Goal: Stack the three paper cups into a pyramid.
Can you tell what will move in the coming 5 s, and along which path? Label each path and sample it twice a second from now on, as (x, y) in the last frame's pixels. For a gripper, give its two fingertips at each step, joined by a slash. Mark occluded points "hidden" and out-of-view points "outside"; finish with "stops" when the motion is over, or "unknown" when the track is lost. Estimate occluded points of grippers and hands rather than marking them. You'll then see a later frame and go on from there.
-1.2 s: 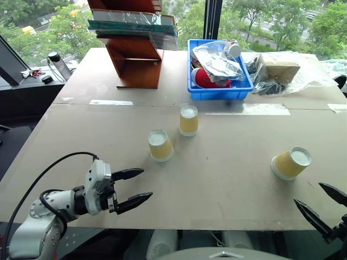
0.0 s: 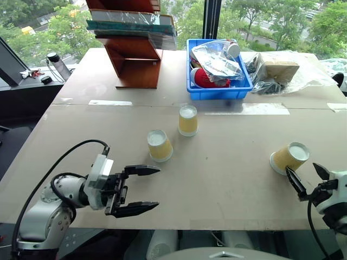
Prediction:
yellow paper cup: (289, 159) (289, 158) (282, 154) (251, 148) (218, 151) (218, 154) stops
yellow paper cup: (160, 146) (160, 146) (159, 146) (158, 146) (158, 146) (158, 146) (158, 146) (158, 146) (165, 147) (178, 150) (191, 152)
left gripper: (161, 170)/(159, 203) (161, 168)/(160, 201) (163, 161)/(163, 193) (158, 159)/(160, 189) (147, 168)/(152, 195) (143, 158)/(151, 183) (137, 143)/(149, 162) (145, 133)/(158, 151) (161, 132)/(173, 151) (175, 134)/(185, 153) (190, 136)/(197, 155)
right gripper: (286, 166)/(313, 162) (283, 154)/(308, 151) (275, 147)/(298, 143) (242, 146)/(262, 135) (209, 152)/(226, 136) (211, 155)/(225, 134) (221, 171)/(232, 140) (230, 187)/(239, 150) (234, 190)/(244, 154) (236, 190)/(250, 155) (239, 189)/(256, 156)

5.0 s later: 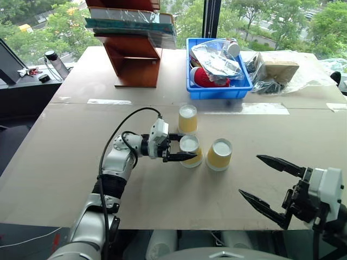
yellow paper cup: (218, 155) (222, 155) (223, 155) stops
yellow paper cup: (191, 152) (195, 151) (197, 152) stops
yellow paper cup: (188, 120) (191, 120) (191, 120) (191, 120) (191, 120) (191, 120) (191, 120) (192, 116) (207, 113) (224, 123) (221, 133)
left gripper: (190, 136)/(197, 155) (194, 137)/(202, 155) (197, 138)/(205, 156) (192, 134)/(199, 154) (180, 116)/(188, 135) (184, 109)/(193, 124) (189, 112)/(197, 125) (191, 108)/(198, 118) (204, 104)/(211, 116) (221, 112)/(228, 128) (220, 119)/(225, 140)
right gripper: (239, 189)/(256, 156) (254, 186)/(268, 151) (274, 179)/(282, 144) (275, 181)/(281, 144) (268, 181)/(275, 144) (266, 178)/(275, 142) (269, 173)/(282, 139) (273, 169)/(291, 137) (278, 175)/(297, 145) (283, 184)/(304, 154) (284, 185)/(306, 155)

